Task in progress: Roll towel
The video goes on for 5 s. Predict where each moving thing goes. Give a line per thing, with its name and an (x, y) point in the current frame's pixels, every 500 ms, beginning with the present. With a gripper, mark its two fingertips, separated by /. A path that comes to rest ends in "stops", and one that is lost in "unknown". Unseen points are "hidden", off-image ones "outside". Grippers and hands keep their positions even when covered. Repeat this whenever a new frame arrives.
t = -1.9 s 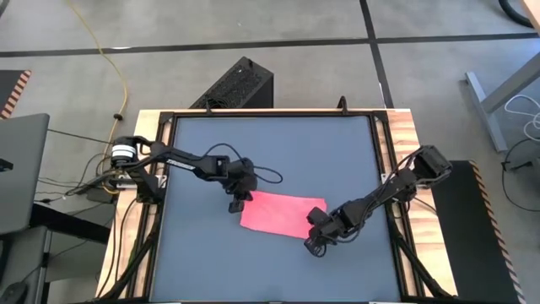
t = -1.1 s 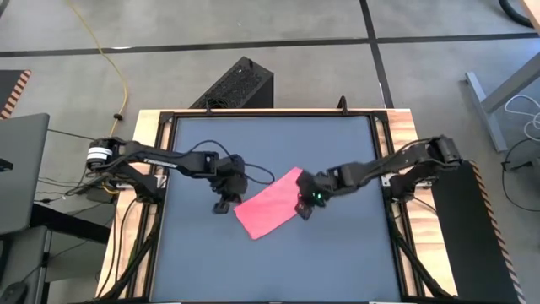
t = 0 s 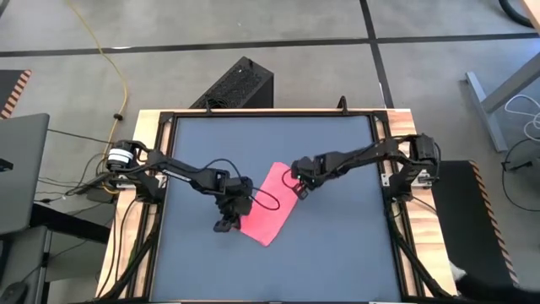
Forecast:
pink towel: (273, 203) (273, 203) (274, 199) (276, 194) stops
robot's left gripper: (242, 228)/(242, 228) (246, 225)/(246, 225) (250, 219)/(250, 219) (255, 206)/(255, 206) (253, 202)/(253, 202) (256, 208)/(256, 208) (259, 214)/(259, 214) (256, 217)/(256, 217) stops
robot's right gripper: (306, 185)/(307, 185) (302, 196)/(303, 196) (302, 185)/(302, 184) (292, 155)/(292, 155) (284, 212)/(284, 211) (285, 226)/(285, 225) (284, 225)/(284, 224) (286, 228)/(286, 228) (288, 230)/(288, 230) (289, 230)/(289, 229) (291, 235)/(291, 235)

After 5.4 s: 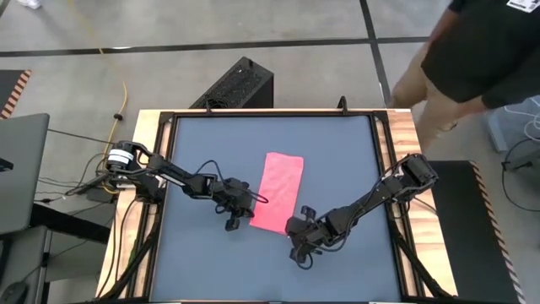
pink towel: (278, 193) (277, 193) (277, 193) (277, 193) (276, 194) (274, 195) (274, 195) (274, 195) (271, 197) (268, 199) (268, 201)
robot's left gripper: (254, 217)/(254, 217) (255, 218)/(255, 218) (252, 225)/(252, 225) (254, 222)/(249, 230) (254, 222)/(248, 231) (250, 224)/(249, 224) (249, 224)/(249, 224) (249, 225)/(249, 225) (248, 227)/(248, 227) (243, 232)/(243, 232) (242, 235)/(242, 235)
robot's right gripper: (288, 236)/(289, 234) (287, 241)/(288, 231) (285, 236)/(286, 228) (285, 234)/(286, 229) (285, 235)/(286, 229) (289, 239)/(291, 233) (286, 237)/(287, 231) (287, 238)/(287, 229) (286, 237)/(286, 234) (289, 240)/(290, 239) (286, 247)/(286, 247)

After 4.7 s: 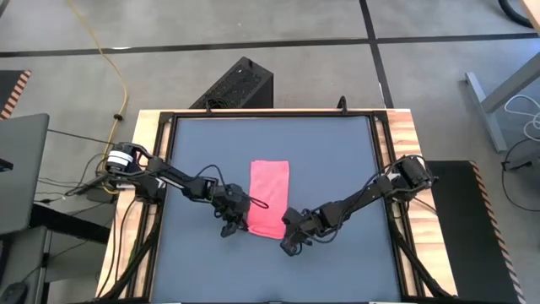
robot's left gripper: (243, 233)/(243, 233) (241, 237)/(241, 237) (240, 235)/(240, 235) (242, 229)/(242, 229) (242, 229)/(242, 229) (242, 229)/(242, 229) (242, 230)/(242, 230) (243, 230)/(243, 230) (243, 223)/(244, 226) (254, 218)/(252, 224) (252, 226)/(249, 232)
robot's right gripper: (290, 243)/(290, 242) (286, 248)/(286, 247) (287, 246)/(287, 246) (288, 240)/(288, 240) (284, 241)/(284, 241) (279, 244)/(279, 244) (276, 243)/(276, 243) (278, 237)/(278, 237) (280, 233)/(280, 232) (279, 226)/(279, 226) (280, 228)/(280, 228)

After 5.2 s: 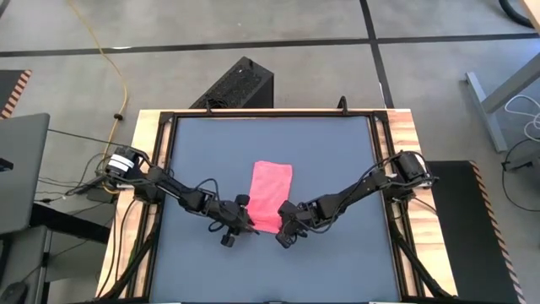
pink towel: (269, 197) (269, 197) (268, 198) (267, 200) (267, 203) (268, 204) (267, 204) (267, 205) stops
robot's left gripper: (251, 225)/(249, 231) (247, 230)/(247, 230) (246, 231)/(246, 231) (245, 232)/(245, 232) (244, 233)/(244, 233) (243, 235)/(243, 235) (242, 236)/(242, 236) (242, 236)/(242, 236) (242, 236)/(242, 236) (241, 240)/(241, 240) (239, 230)/(239, 231)
robot's right gripper: (280, 231)/(281, 231) (282, 240)/(282, 239) (281, 239)/(281, 230) (279, 238)/(280, 229) (281, 242)/(281, 242) (280, 252)/(283, 241) (275, 243)/(277, 232) (271, 247)/(273, 236) (273, 246)/(273, 245) stops

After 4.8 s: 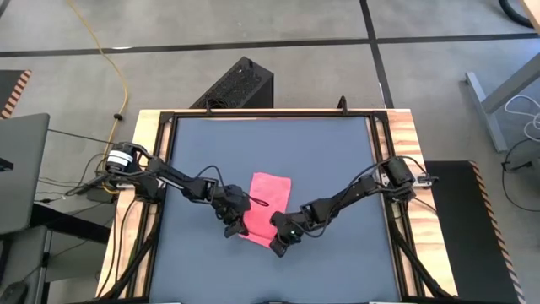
robot's left gripper: (243, 236)/(243, 236) (241, 217)/(241, 219) (249, 233)/(249, 234) (247, 233)/(247, 233) (246, 233)/(246, 233) (245, 233)/(245, 233) (246, 233)/(246, 233) (246, 232)/(246, 232) (246, 232)/(246, 232) (245, 232)/(245, 233) (246, 221)/(246, 223)
robot's right gripper: (275, 250)/(275, 249) (273, 240)/(273, 240) (273, 237)/(273, 237) (271, 238)/(274, 237) (274, 239)/(277, 237) (280, 239)/(282, 237) (275, 242)/(276, 235) (272, 245)/(273, 232) (272, 241)/(273, 234) (274, 244)/(274, 244) (276, 246)/(277, 245)

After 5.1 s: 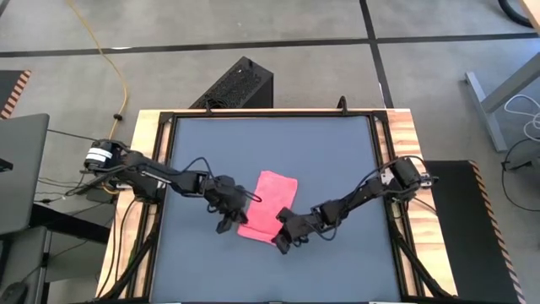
robot's left gripper: (248, 222)/(248, 224) (249, 225)/(246, 231) (246, 226)/(239, 236) (248, 226)/(244, 234) (243, 227)/(243, 228) (239, 224)/(239, 224) (240, 220)/(240, 220) (243, 212)/(242, 214) (247, 228)/(246, 229) (250, 224)/(250, 224) (251, 223)/(251, 223)

